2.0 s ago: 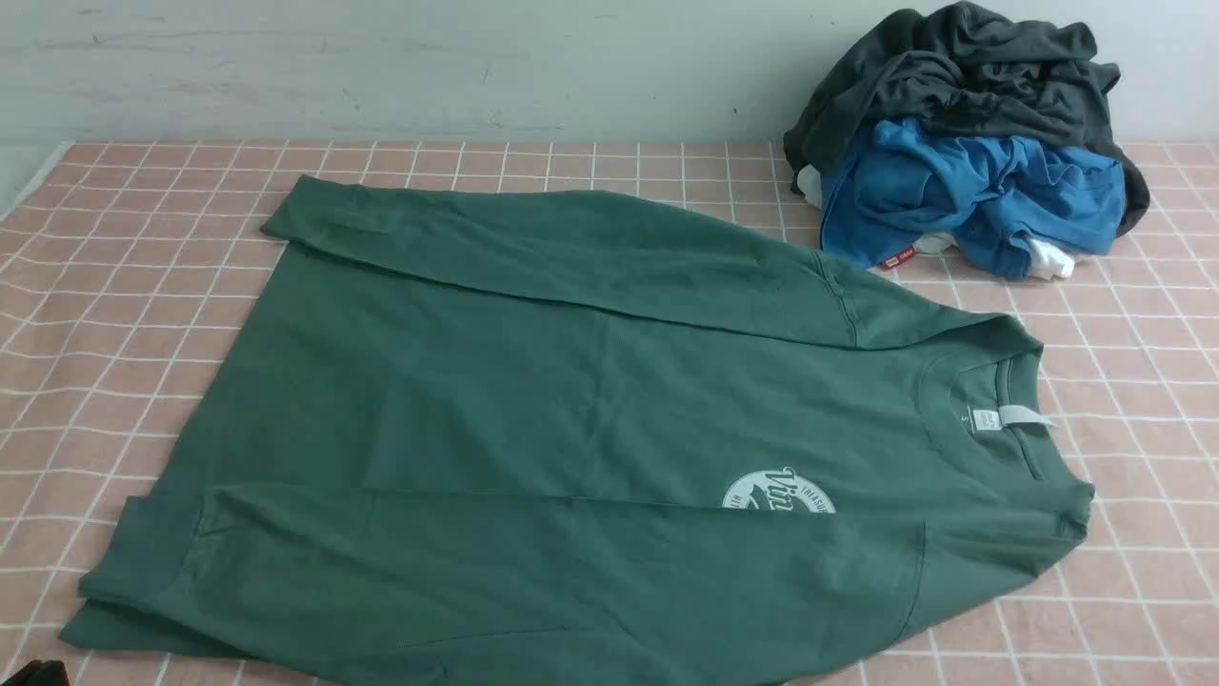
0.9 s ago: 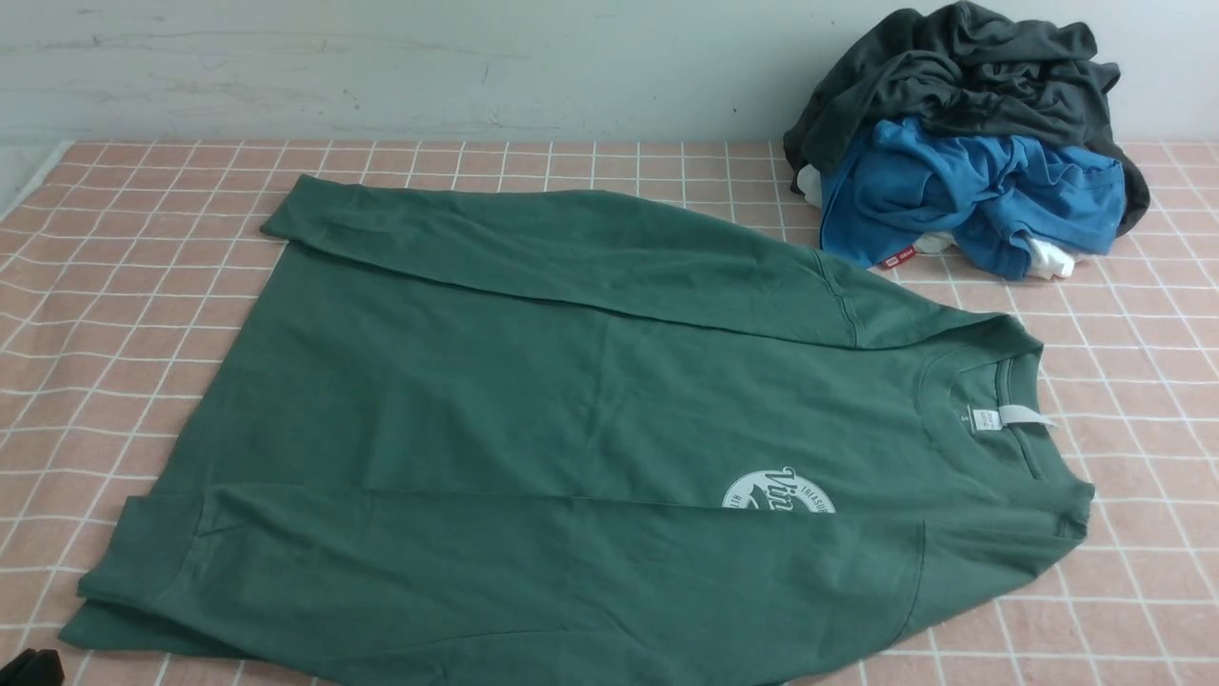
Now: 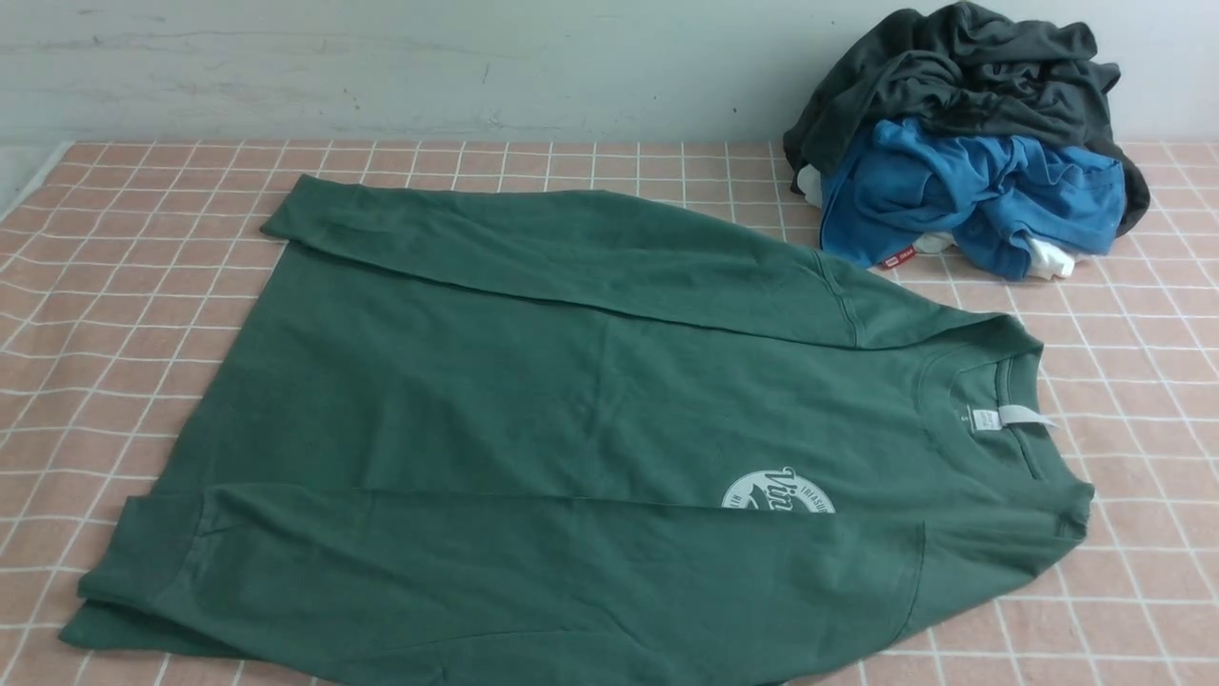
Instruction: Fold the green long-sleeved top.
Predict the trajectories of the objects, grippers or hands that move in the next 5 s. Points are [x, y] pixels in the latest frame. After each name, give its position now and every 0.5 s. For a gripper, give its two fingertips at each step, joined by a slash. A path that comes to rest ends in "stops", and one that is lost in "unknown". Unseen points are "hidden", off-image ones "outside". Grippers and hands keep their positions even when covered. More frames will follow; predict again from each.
robot's left gripper: outside [136, 520]/[175, 518] [214, 506]/[258, 507] [221, 437]/[224, 437] [251, 312]/[260, 313] [290, 186]/[348, 189] [325, 211]/[328, 211] [274, 207]/[275, 207] [169, 316]/[207, 324] [212, 382]/[250, 384] [200, 368]/[203, 368]
robot's right gripper: outside [1070, 551]/[1071, 551] [951, 558]/[951, 558] [949, 552]/[949, 552] [948, 551]/[948, 551] [946, 542]/[947, 541] [938, 564]/[939, 564] stops

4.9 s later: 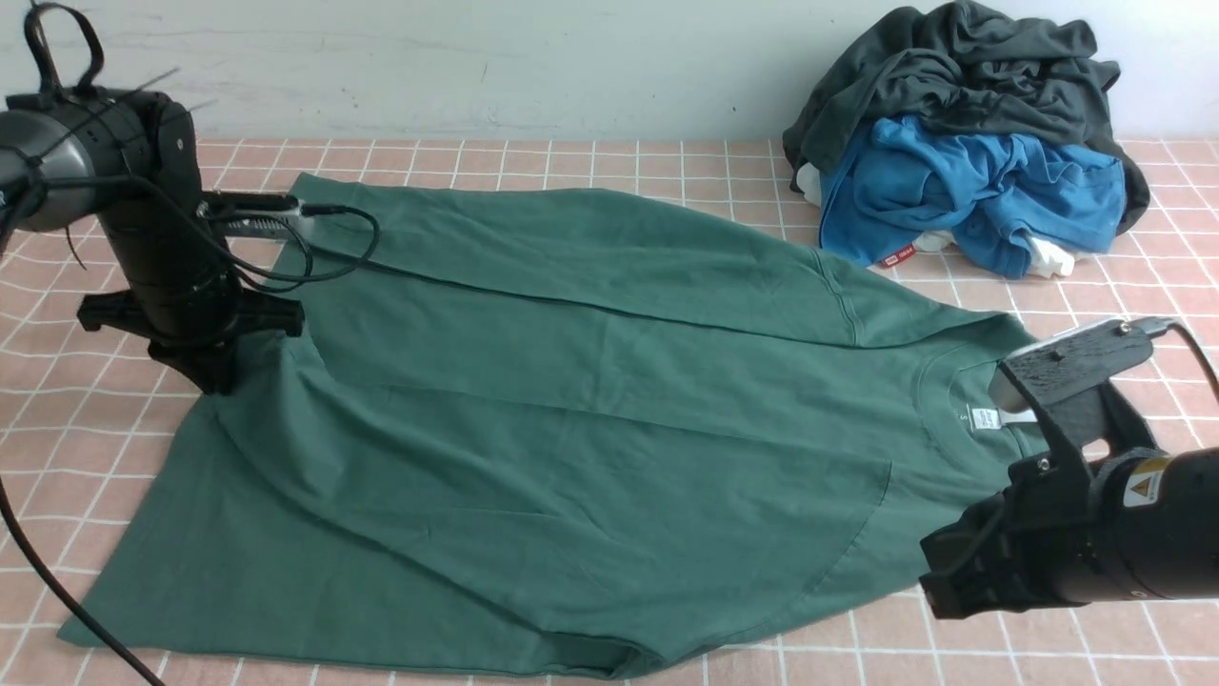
robot's left gripper: [221, 380]/[225, 380] [150, 354]/[171, 356] [283, 214]/[335, 213] [326, 230]/[329, 230] [227, 217]/[230, 218] [186, 345]/[218, 358] [131, 508]/[158, 586] [140, 632]/outside [116, 593]/[125, 651] [135, 613]/[136, 622] [140, 510]/[141, 511]
robot's right gripper: [940, 554]/[940, 554] [940, 560]/[941, 560] [934, 554]/[935, 554] [928, 565]/[928, 565] [934, 558]/[935, 557] [937, 548]/[938, 548] [910, 599]/[911, 599] [865, 611]/[866, 611] [858, 618]/[858, 618] [849, 625]/[849, 624] [866, 526]/[873, 511]

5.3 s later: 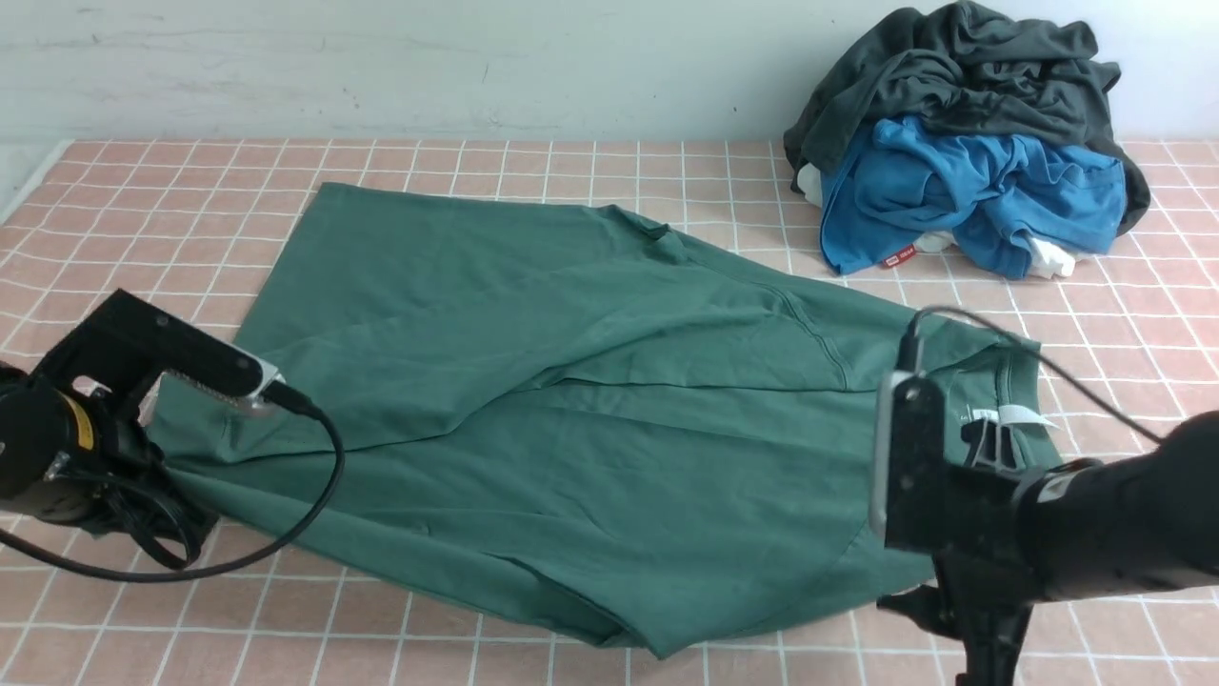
green long-sleeved top: [583, 419] [582, 422] [575, 429] [568, 436] [568, 436] [568, 434] [579, 391] [600, 313] [614, 310] [627, 308] [638, 306]
robot's left gripper: [139, 485]/[140, 486] [129, 492]/[130, 493] [115, 350]/[117, 351] [166, 560]/[178, 565] [37, 648]/[107, 648] [128, 673]/[162, 670] [101, 376]/[106, 374] [233, 137]/[235, 135] [325, 163]/[333, 157] [327, 96]/[360, 94] [415, 198]/[415, 198]
robot's right gripper: [888, 599]/[894, 539] [900, 564]/[900, 556] [952, 447]/[953, 446] [960, 504]/[960, 503] [943, 489]/[943, 487] [936, 487]/[937, 486] [973, 444]/[973, 443] [920, 305]/[921, 304] [910, 269]/[915, 265] [841, 216]/[860, 207] [715, 224]/[715, 224]

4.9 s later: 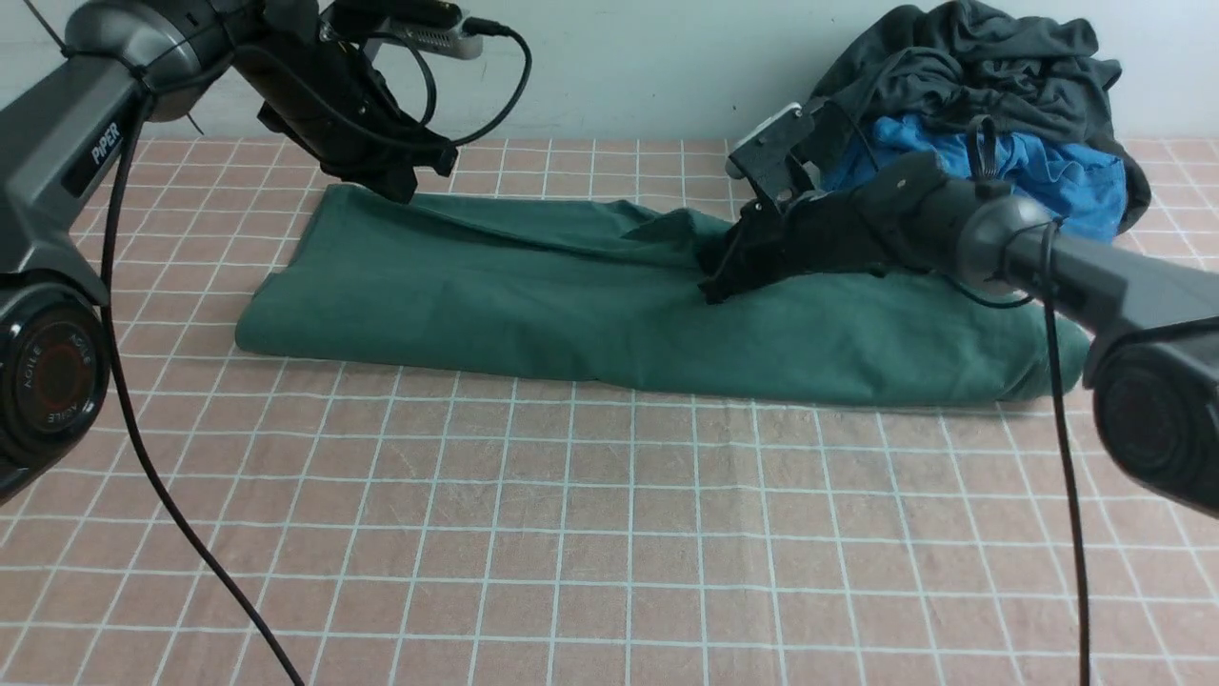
green long-sleeved top: [638, 307] [638, 305] [638, 307] [638, 307] [638, 307] [680, 303] [735, 306] [725, 315] [680, 326] stops
robot's left gripper: [410, 193]/[410, 193] [383, 230]/[383, 230] [291, 314]/[291, 314] [104, 85]/[104, 85] [40, 182]/[40, 182] outside [35, 363]/[35, 363] [124, 405]/[124, 405] [127, 404]/[128, 404] [144, 395]/[144, 395] [148, 393]/[148, 393]
robot's right gripper: [704, 256]/[704, 256] [822, 95]/[831, 93] [966, 338]/[977, 336] [1049, 252]/[1067, 251] [1030, 359]/[1100, 370] [1020, 365]/[1028, 367] outside [621, 204]/[626, 201] [497, 175]/[542, 159] [543, 290]/[551, 287] [513, 246]/[513, 246]

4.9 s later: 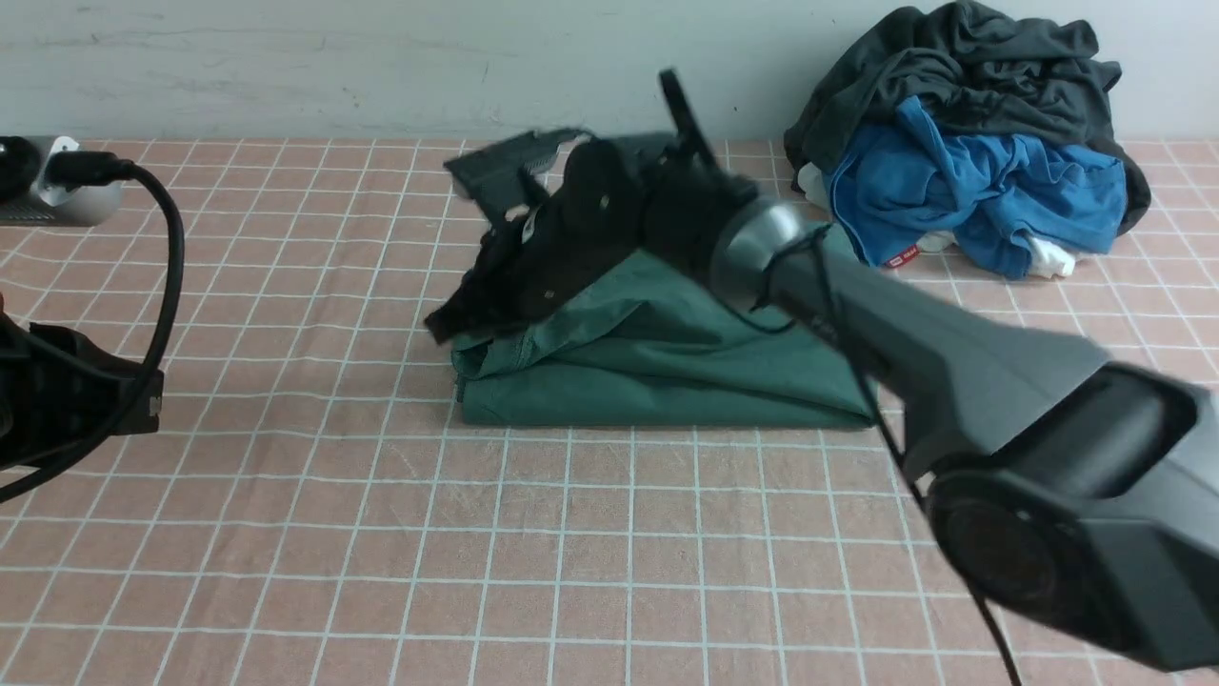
robot's left gripper: [147, 393]/[147, 393] [160, 387]/[160, 387] [18, 314]/[18, 314] [65, 542]/[65, 542] [88, 569]/[88, 569] [92, 574]/[93, 574] [99, 573]/[99, 573] [100, 575]/[100, 575] [129, 610]/[129, 610] [38, 657]/[38, 657] [31, 684]/[31, 684]
robot's right gripper: [472, 319]/[473, 319] [624, 368]/[624, 368] [618, 154]/[618, 154] outside [1110, 318]/[1110, 318] [1084, 637]/[1084, 637] outside outside stops

